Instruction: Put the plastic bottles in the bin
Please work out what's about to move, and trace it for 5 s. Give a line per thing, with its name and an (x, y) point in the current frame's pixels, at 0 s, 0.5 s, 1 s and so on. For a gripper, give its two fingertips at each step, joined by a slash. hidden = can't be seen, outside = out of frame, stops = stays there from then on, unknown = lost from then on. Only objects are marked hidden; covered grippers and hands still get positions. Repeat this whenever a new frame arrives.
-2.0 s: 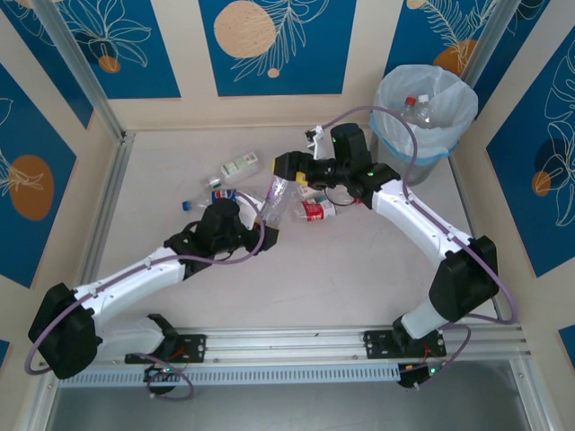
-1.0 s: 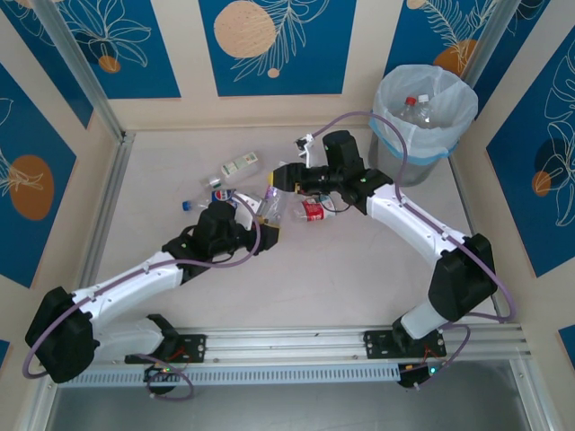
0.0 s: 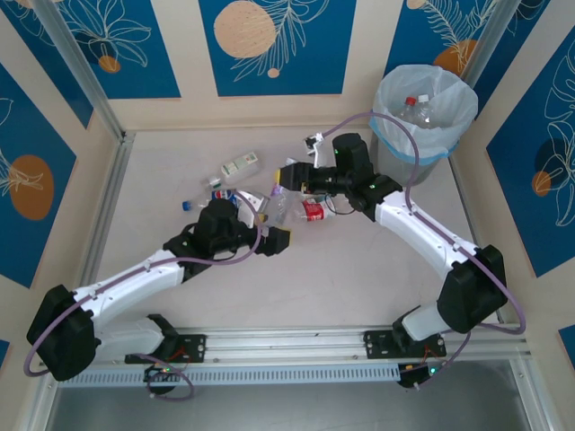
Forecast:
clear bottle with purple label: (281, 194) (291, 185) (314, 151) (379, 100) (418, 81) hidden hidden hidden hidden hidden (423, 126)
robot's left gripper: (268, 219)/(291, 233) (245, 210)/(271, 216) (211, 229)/(241, 221) (207, 238)/(237, 228) (213, 239)/(243, 230) (213, 239)/(243, 230) (214, 240)/(244, 230) (217, 241)/(247, 231) (217, 240)/(247, 231) (218, 235)/(248, 226) (230, 230)/(259, 223)
robot's right gripper: (277, 177)/(286, 178) (288, 168)/(299, 168) (306, 137)/(321, 133) (384, 70)/(402, 72) (416, 55)/(435, 60) (419, 81)/(437, 84) (411, 91)/(438, 95) (408, 85)/(443, 90) (402, 90)/(437, 96) (345, 144)/(378, 136) (318, 185)/(347, 183)

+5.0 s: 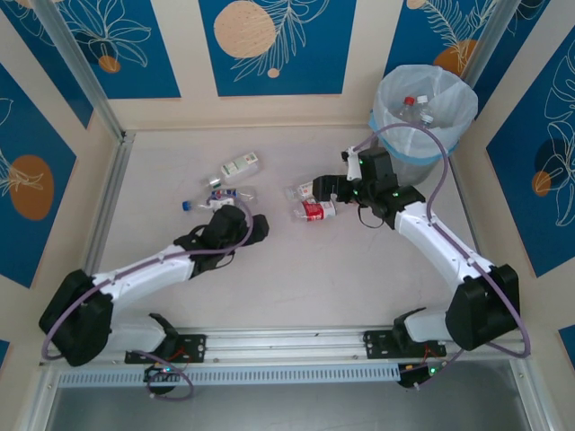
bottle with red label and red cap: (326, 207) (326, 207) (326, 207) (326, 207) (326, 207) (327, 205) (331, 200) (340, 200) (348, 195) (355, 190) (378, 149)
robot's left gripper: (231, 230)/(260, 222) (250, 225)/(278, 220) (252, 226)/(280, 223) (251, 226)/(279, 223) (252, 229)/(279, 226) (252, 229)/(279, 226) (252, 230)/(280, 226) (254, 230)/(281, 226) (255, 230)/(282, 227) (255, 230)/(283, 226) (247, 227)/(276, 222)
robot's right gripper: (318, 185)/(347, 184) (317, 203)/(336, 223) (310, 205)/(322, 231) (307, 202)/(316, 228) (311, 206)/(317, 225) (314, 204)/(318, 214) (320, 204)/(323, 211) (329, 212)/(334, 217) (341, 219)/(347, 222) (347, 207)/(353, 209) (360, 162)/(366, 164)

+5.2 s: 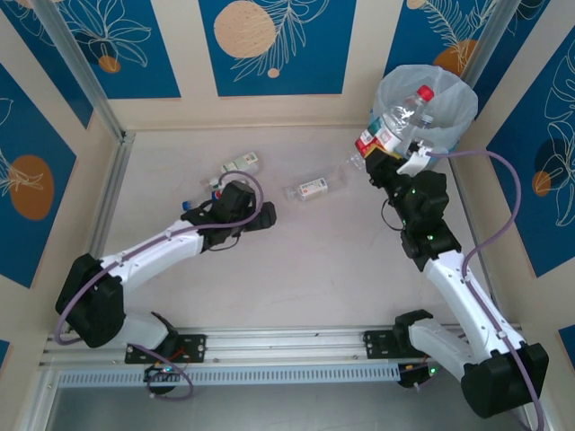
bottle with red label and red cap: (389, 129) (429, 104) (441, 89) (437, 82) hidden hidden (429, 121) stops
clear bottle with white label: (316, 185) (316, 185) (316, 185) (316, 185) (316, 185) (316, 185) (316, 185) (316, 185) (316, 186) (316, 189) (327, 196)
robot's left gripper: (237, 218)/(268, 213) (227, 220)/(257, 213) (233, 219)/(263, 214) (241, 215)/(269, 210) (243, 217)/(272, 215) (257, 202)/(285, 208) (249, 203)/(279, 208) (238, 211)/(269, 214) (238, 226)/(267, 226) (236, 232)/(266, 232) (236, 232)/(266, 232)
robot's right gripper: (374, 146)/(381, 148) (414, 118)/(421, 122) (434, 91)/(440, 96) (422, 76)/(435, 86) (413, 74)/(440, 91) (380, 91)/(410, 104) (316, 130)/(346, 132) (285, 149)/(314, 147) (273, 161)/(299, 161) (269, 175)/(294, 175) (272, 197)/(298, 195)

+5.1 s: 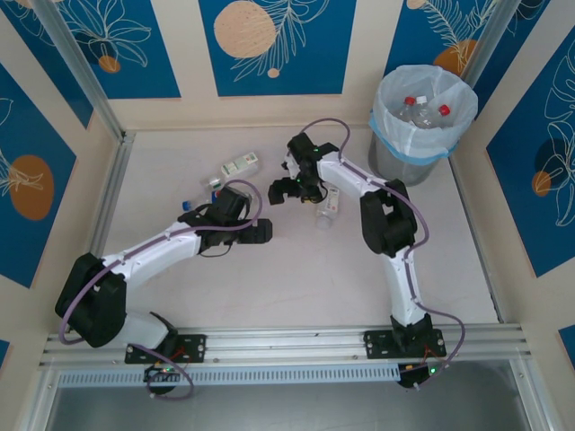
clear bottle with white label: (329, 198) (328, 197) (326, 196) (326, 194) (327, 193) (327, 191) (326, 180) (344, 153) (375, 119) (410, 94) (428, 75)
robot's right gripper: (275, 203)/(302, 200) (298, 187)/(328, 185) (321, 220)/(344, 219) (321, 221)/(339, 221) (322, 224)/(338, 224) (325, 224)/(336, 224) (323, 213)/(334, 212) (324, 191)/(336, 190) (354, 160)/(366, 161) (395, 126)/(407, 129) (403, 111)/(416, 114)

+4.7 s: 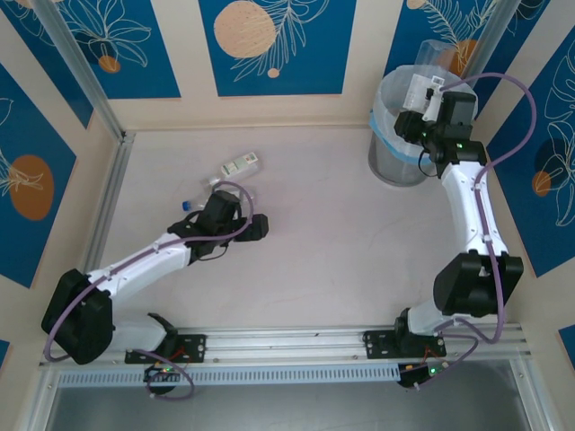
clear bottle with white label: (425, 85) (429, 67) (431, 77) (419, 103) (409, 117) (402, 115) stops
robot's left gripper: (232, 225)/(262, 223) (228, 226)/(258, 223) (226, 225)/(256, 223) (211, 227)/(242, 221) (188, 228)/(217, 215) (184, 231)/(209, 213) (173, 200)/(198, 182) (179, 193)/(202, 181) (190, 193)/(211, 182) (195, 208)/(214, 197) (203, 228)/(227, 221)
robot's right gripper: (401, 120)/(413, 124) (410, 104)/(422, 106) (417, 113)/(430, 114) (416, 109)/(442, 112) (415, 98)/(451, 106) (339, 134)/(367, 138) (317, 162)/(344, 166) (313, 165)/(338, 165) (314, 168)/(340, 168) (313, 167)/(338, 170) (310, 169)/(335, 173)

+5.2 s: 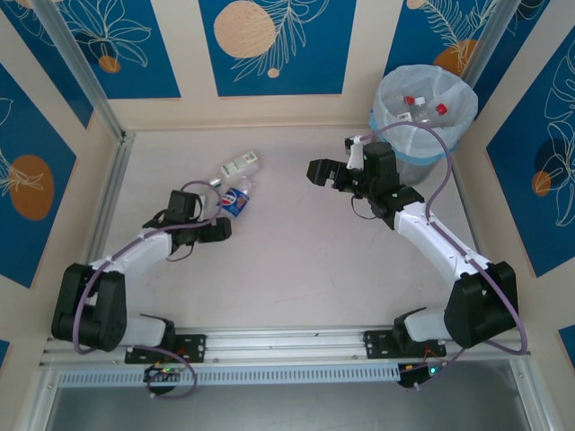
Pepsi bottle with blue cap: (232, 206) (232, 206) (231, 204) (230, 201) (239, 197) (258, 185) (267, 180) (268, 179) (274, 175) (305, 151) (354, 110)
clear bottle with green and white label: (235, 169) (235, 169) (233, 167) (221, 159) (223, 159) (221, 159) (225, 159) stops
robot's left gripper: (198, 232)/(226, 229) (202, 229)/(226, 230) (208, 234)/(224, 235) (215, 234)/(223, 235) (224, 231)/(231, 233) (244, 221)/(251, 223) (255, 219)/(262, 222) (256, 218)/(263, 220) (252, 209)/(275, 219) (221, 200)/(251, 204) (198, 216)/(229, 208)
robot's right gripper: (309, 168)/(334, 171) (310, 167)/(335, 171) (311, 168)/(336, 172) (313, 166)/(339, 170) (302, 169)/(323, 180) (266, 178)/(281, 187) (259, 177)/(269, 180) (263, 176)/(268, 177) (267, 177)/(271, 177) (301, 150)/(305, 150) (364, 95)/(372, 95)

